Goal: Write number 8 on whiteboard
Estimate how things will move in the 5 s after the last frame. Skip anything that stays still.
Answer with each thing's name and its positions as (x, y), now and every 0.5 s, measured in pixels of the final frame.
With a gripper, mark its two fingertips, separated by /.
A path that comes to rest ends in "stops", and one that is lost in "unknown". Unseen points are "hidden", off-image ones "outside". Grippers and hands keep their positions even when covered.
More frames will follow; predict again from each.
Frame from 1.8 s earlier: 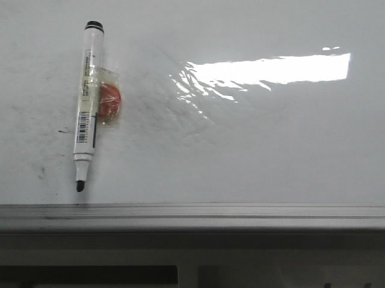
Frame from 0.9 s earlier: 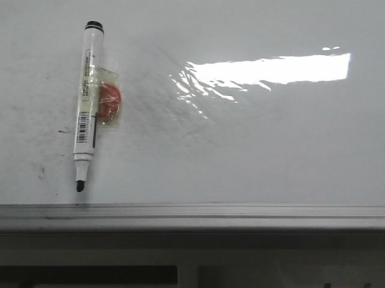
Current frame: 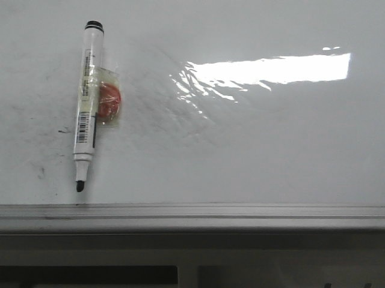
white marker with taped red magnet: (91, 104) (91, 104) (91, 104) (91, 104) (92, 104) (92, 104) (94, 104) (102, 103) (120, 86) (140, 77) (141, 77)
left gripper: outside outside outside outside outside outside (108, 121)/(90, 124) (110, 129)/(92, 125) (120, 124)/(103, 108) (135, 124)/(119, 99) (135, 124)/(119, 99)
right gripper: outside outside outside outside outside outside outside outside outside (253, 36)/(291, 35) (124, 41)/(177, 43)

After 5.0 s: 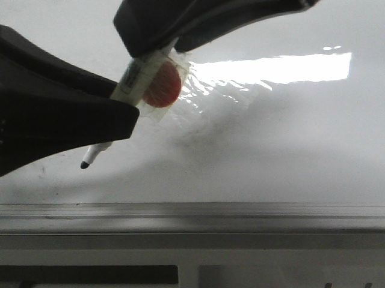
white marker with taped red magnet: (141, 77) (141, 82) (170, 0) (193, 2) (251, 33) (230, 12) (202, 0) (167, 14) (145, 37) (131, 41) (99, 70)
left gripper: (135, 124)/(119, 99) (135, 121)/(122, 92) outside outside outside outside outside (100, 70)/(82, 50) (131, 93)/(113, 74) (120, 93)/(104, 81) (95, 110)/(76, 110)
right gripper: (124, 41)/(177, 43) (128, 53)/(171, 51) outside outside (249, 5)/(279, 5) outside outside outside (149, 1)/(185, 6) (168, 2)/(205, 2) outside

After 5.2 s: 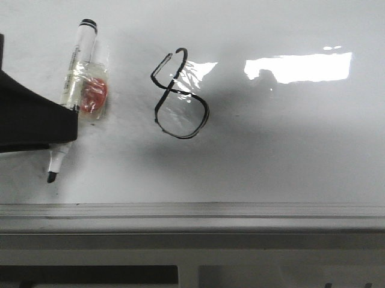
white marker with taped red magnet: (76, 96) (78, 102) (84, 133) stops
left gripper: (77, 126)/(54, 134) (80, 124)/(58, 135) (81, 101)/(47, 123) (67, 76)/(43, 96) outside outside outside outside outside outside outside

